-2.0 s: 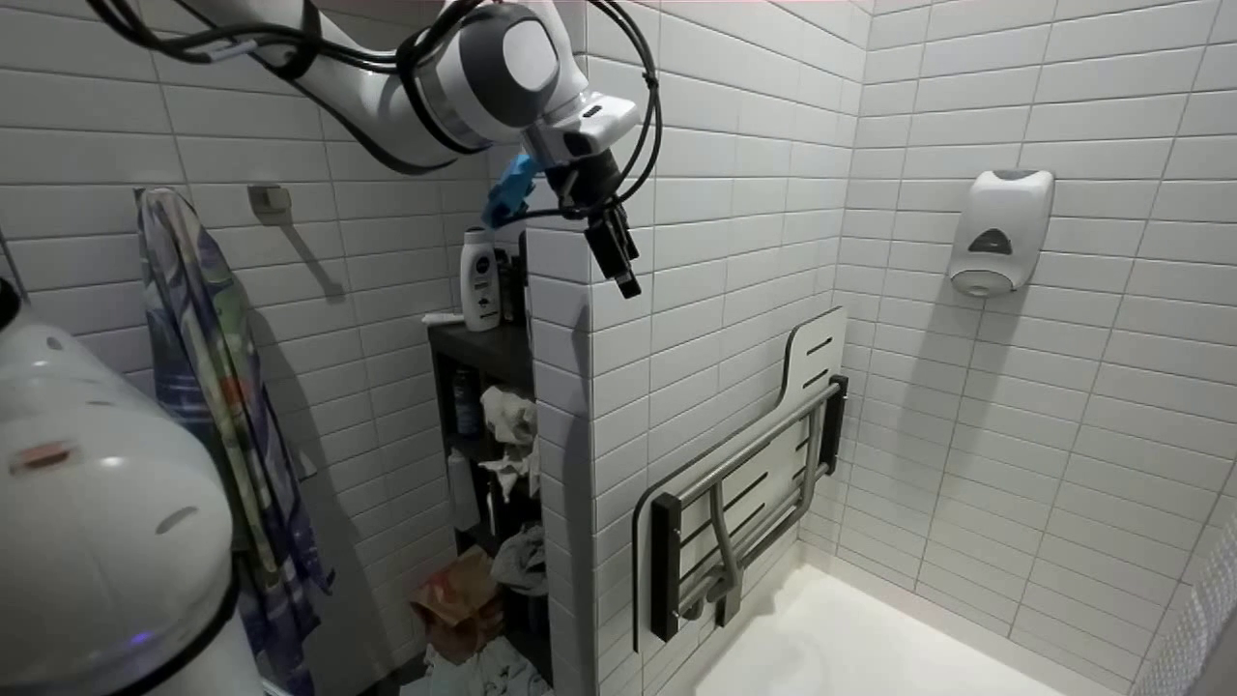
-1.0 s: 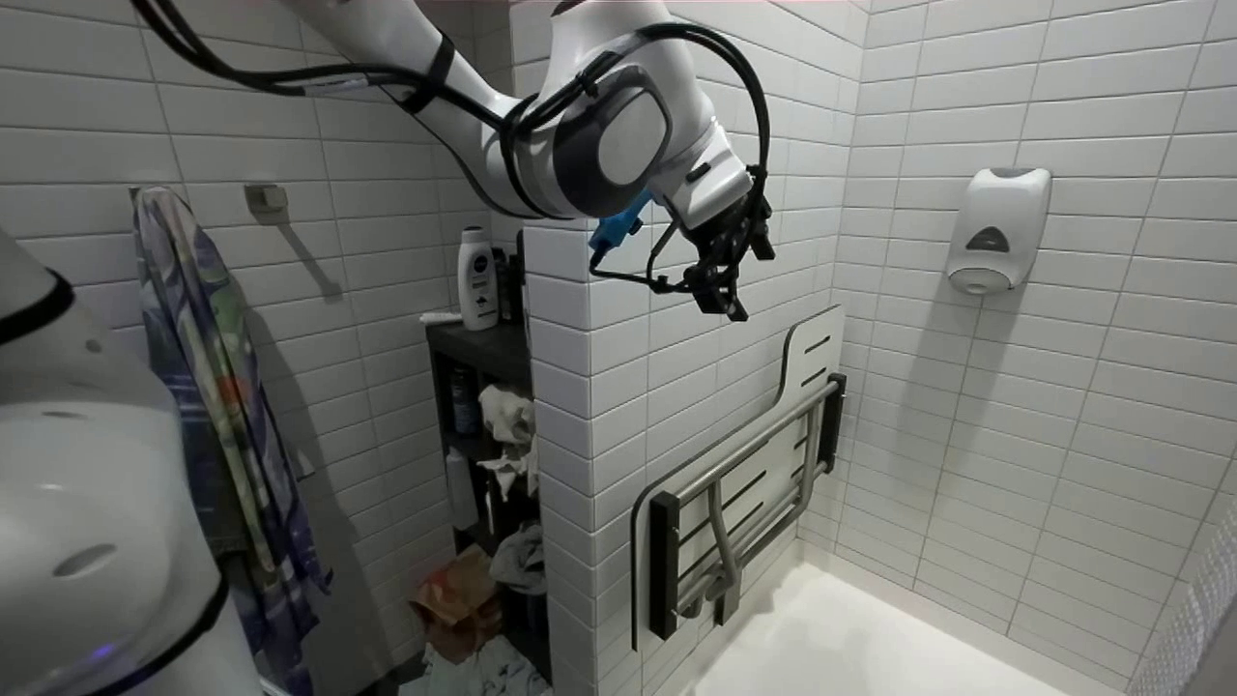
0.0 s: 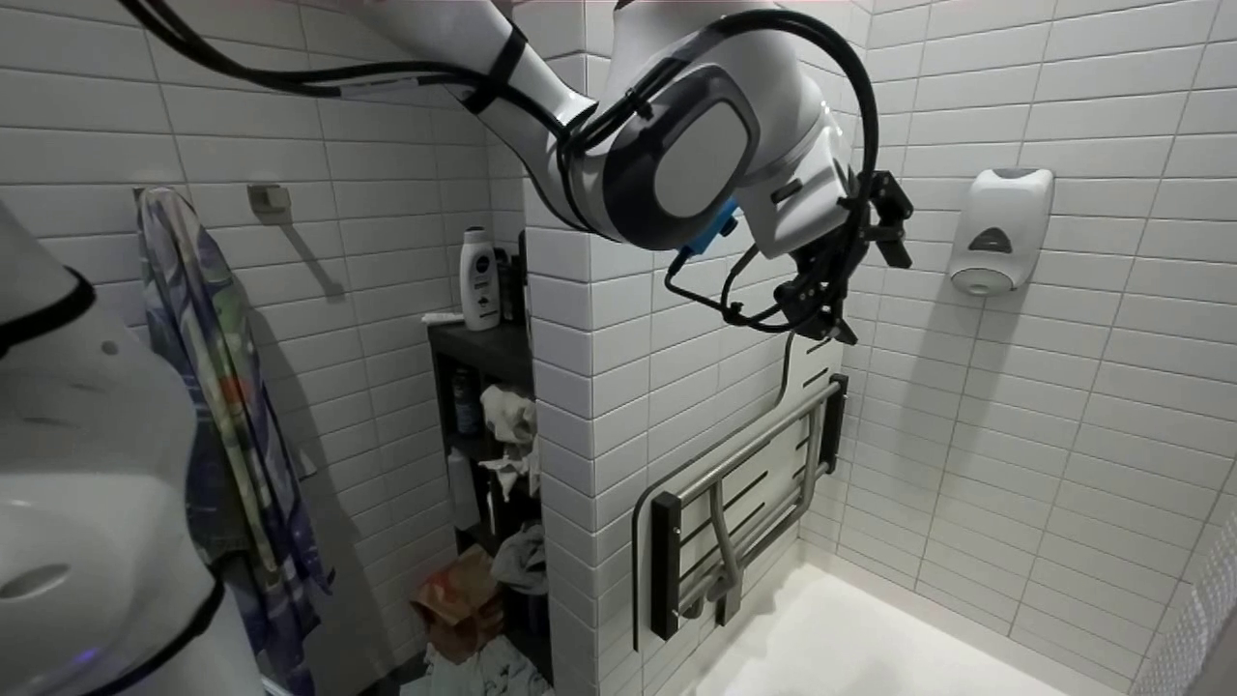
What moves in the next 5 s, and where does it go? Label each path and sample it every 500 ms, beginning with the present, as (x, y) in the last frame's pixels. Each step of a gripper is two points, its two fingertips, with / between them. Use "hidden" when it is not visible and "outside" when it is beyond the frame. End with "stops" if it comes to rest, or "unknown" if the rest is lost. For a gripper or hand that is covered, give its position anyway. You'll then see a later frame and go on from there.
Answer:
gripper: (850, 340)/(898, 270) (941, 360)/(1022, 284) (1019, 389)/(1150, 327) (1068, 418)/(1232, 374) (1019, 417)/(1167, 383) (1032, 487)/(1206, 467) (1097, 562)/outside (1103, 531)/outside (1130, 516)/outside (1139, 533)/outside (1116, 481)/outside

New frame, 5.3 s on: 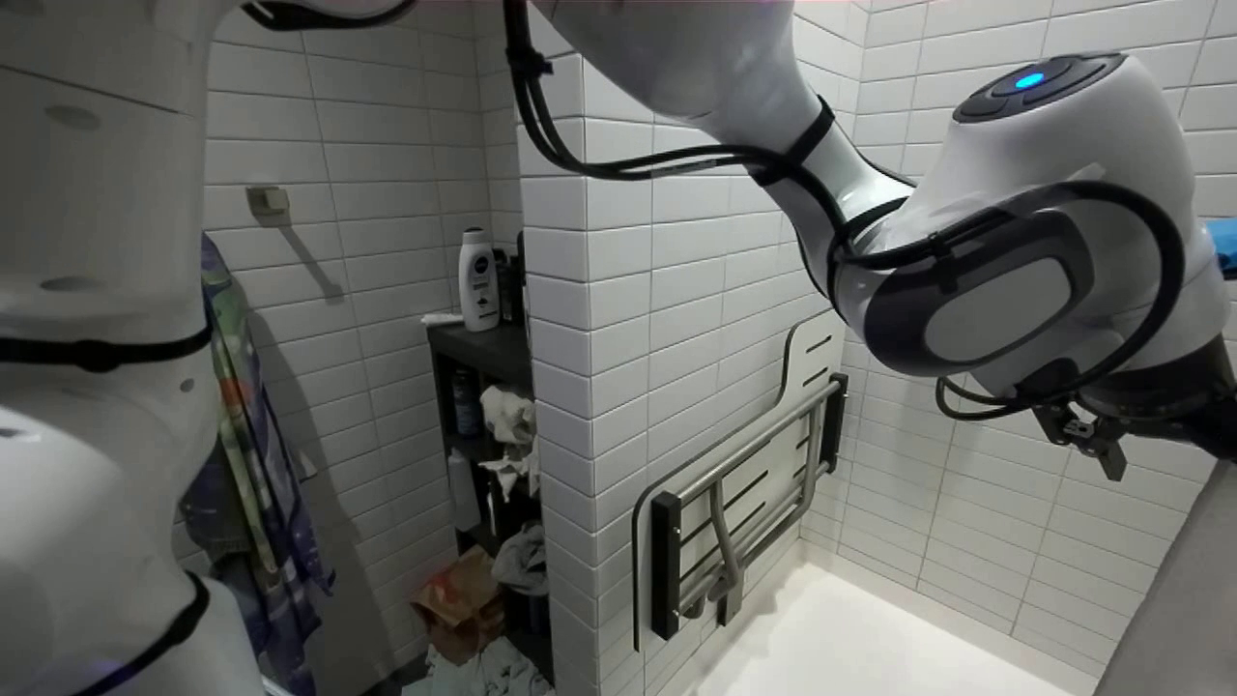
white shower curtain: (1189, 607) (1172, 575) (1154, 528) (1096, 446) (1034, 382) (992, 361) (964, 351) (957, 349) (952, 349) (947, 348) (939, 348)
gripper: (1121, 471)/outside (1166, 471)/(1218, 477) (1162, 445)/(1165, 445) (1010, 354)/(1012, 354) (892, 296)/(893, 295) (792, 265)/(793, 264) (719, 260)/(719, 259) (687, 261)/(687, 260) (664, 260)/(664, 259) (681, 264)/(681, 263) (669, 273)/(668, 272)

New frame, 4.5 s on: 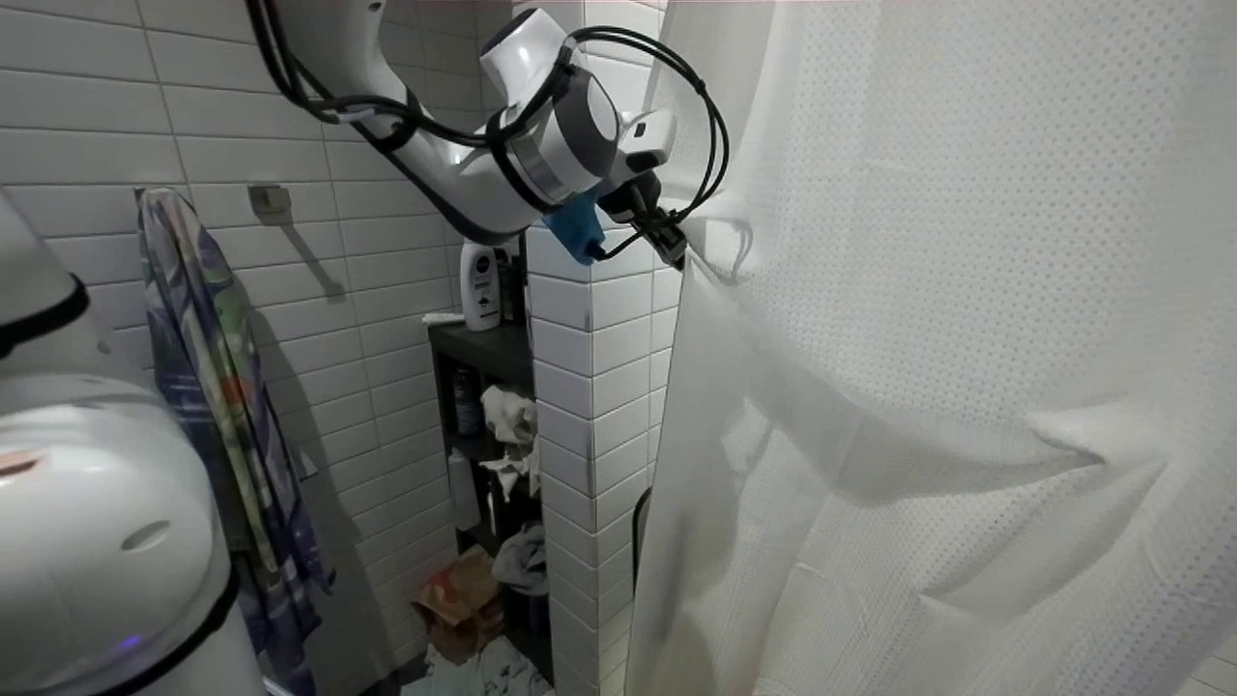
white shower curtain: (947, 348) (938, 348) (924, 348) (908, 348) (893, 348) (897, 348) (900, 347) (904, 346) (899, 346) (939, 347) (946, 348)
gripper: (682, 265)/(681, 264) (667, 272)/(667, 271) (644, 264)/(643, 264) (610, 276)/(609, 276) (585, 282)/(584, 281) (590, 282)/(582, 282) (593, 283)/(579, 283) (601, 282)/(575, 282) stops

